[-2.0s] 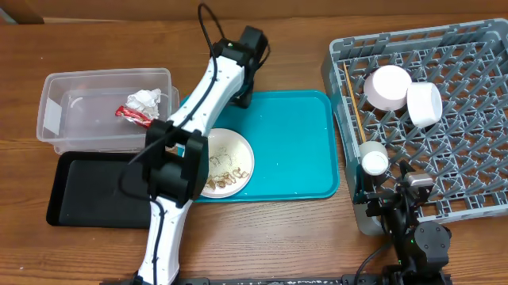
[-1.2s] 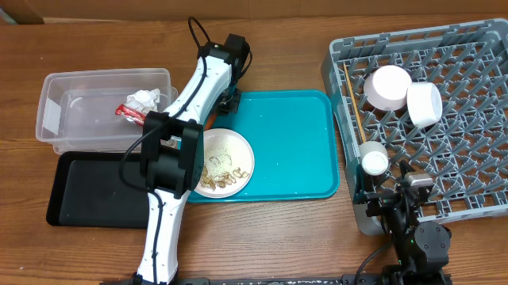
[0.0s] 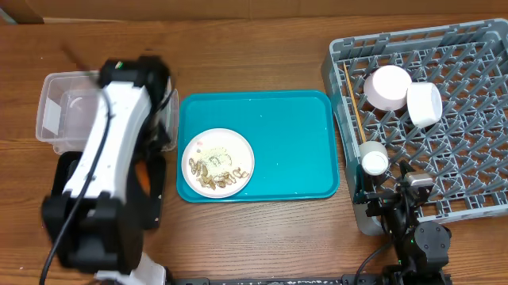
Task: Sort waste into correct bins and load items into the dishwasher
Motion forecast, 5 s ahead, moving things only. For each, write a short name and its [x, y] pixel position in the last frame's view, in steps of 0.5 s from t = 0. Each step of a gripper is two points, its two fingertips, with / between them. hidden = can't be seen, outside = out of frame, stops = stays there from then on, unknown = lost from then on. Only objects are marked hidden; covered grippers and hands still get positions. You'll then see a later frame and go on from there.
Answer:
orange carrot: [141, 174] [135, 201] [134, 204] stops
pale pink plate: [217, 163] [217, 163] [217, 163] [217, 163] [217, 163] [217, 163] [220, 154] [224, 133] [202, 129] [153, 146] [129, 171]
rice and peanut shell scraps: [217, 169] [217, 169] [217, 169] [217, 169] [217, 169] [217, 169] [218, 159] [221, 136] [199, 135] [152, 155] [127, 188]
robot's left gripper: [135, 165]/[141, 163] [122, 197]/[125, 191] [124, 189]/[141, 165] [181, 123]/[211, 118] [244, 148]/[262, 152] [251, 159]/[259, 161] [249, 157]/[250, 157] [259, 138]/[259, 138] [242, 139]/[243, 139] [189, 126]/[190, 126] [156, 151]/[157, 151]

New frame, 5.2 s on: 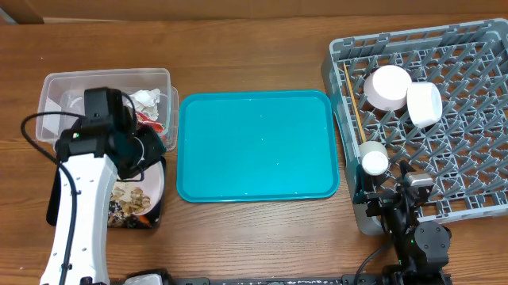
orange carrot: [133, 206] [137, 206] [142, 201] [142, 199] [142, 199] [142, 199] hidden [142, 199] [142, 199] [142, 199] hidden
pale pink plate: [129, 181] [131, 173] [121, 169] [123, 169] [141, 115] [279, 52] [349, 68] [355, 82] [362, 87] [365, 89] [365, 89]
robot's left gripper: [157, 155]/[158, 155] [149, 152]/[149, 152] [133, 157]/[134, 157] [123, 165]/[123, 165] [150, 118]/[150, 118] [292, 64]/[292, 64] [363, 68]/[363, 68] [347, 73]/[368, 66] [262, 76]/[292, 64] [135, 145]/[186, 138] [115, 174]/[170, 171]

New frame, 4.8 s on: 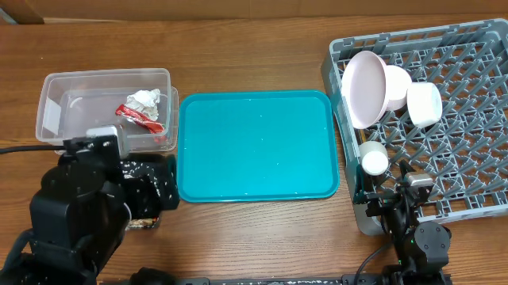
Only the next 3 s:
robot's left gripper: [119, 163]/[173, 158] [125, 145]/[178, 152] [145, 164]/[192, 174] [158, 169]/[200, 179] stops

